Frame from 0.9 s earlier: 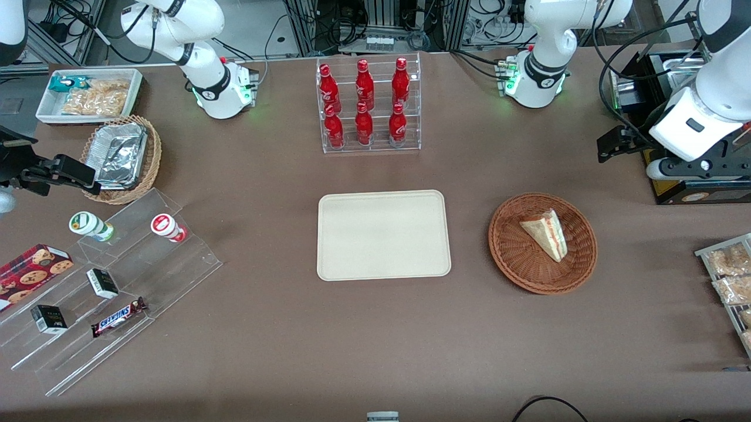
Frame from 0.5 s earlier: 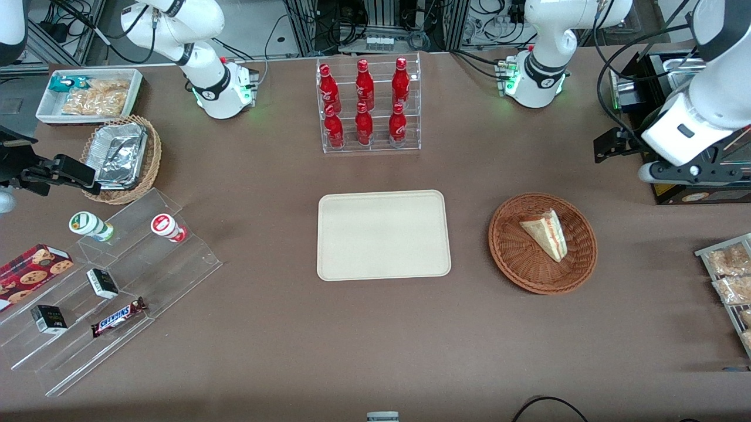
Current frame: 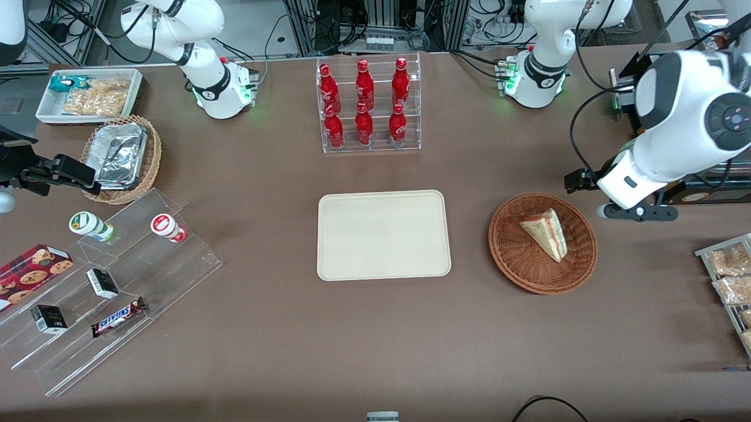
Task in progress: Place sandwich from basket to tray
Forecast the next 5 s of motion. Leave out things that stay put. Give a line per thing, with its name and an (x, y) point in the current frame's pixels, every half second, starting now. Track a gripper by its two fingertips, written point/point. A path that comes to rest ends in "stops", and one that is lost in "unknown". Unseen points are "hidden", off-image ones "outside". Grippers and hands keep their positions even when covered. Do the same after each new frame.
triangular sandwich: (546, 233) (546, 233) (546, 233) (546, 233) (548, 234) (533, 237) (476, 241) (424, 243) (393, 240) (384, 237) (384, 237)
gripper: (570, 189)/(611, 191) (552, 212)/(586, 204) (546, 229)/(571, 211) (538, 236)/(559, 216) (541, 227)/(549, 219) (541, 228)/(546, 226) (474, 231)/(480, 230) (421, 229)/(426, 228) (389, 229)/(394, 229) (383, 225)/(389, 225) (374, 228)/(398, 225)

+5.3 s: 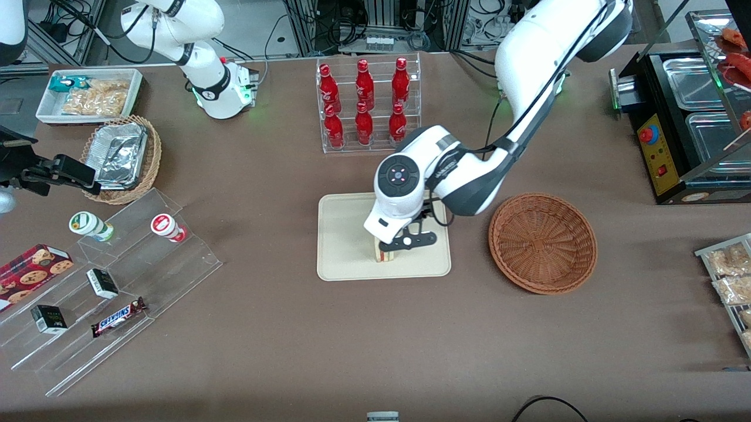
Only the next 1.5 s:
gripper: (387, 225)/(421, 219) (446, 243)/(482, 230) (506, 225)/(545, 217) (546, 196)/(589, 194)

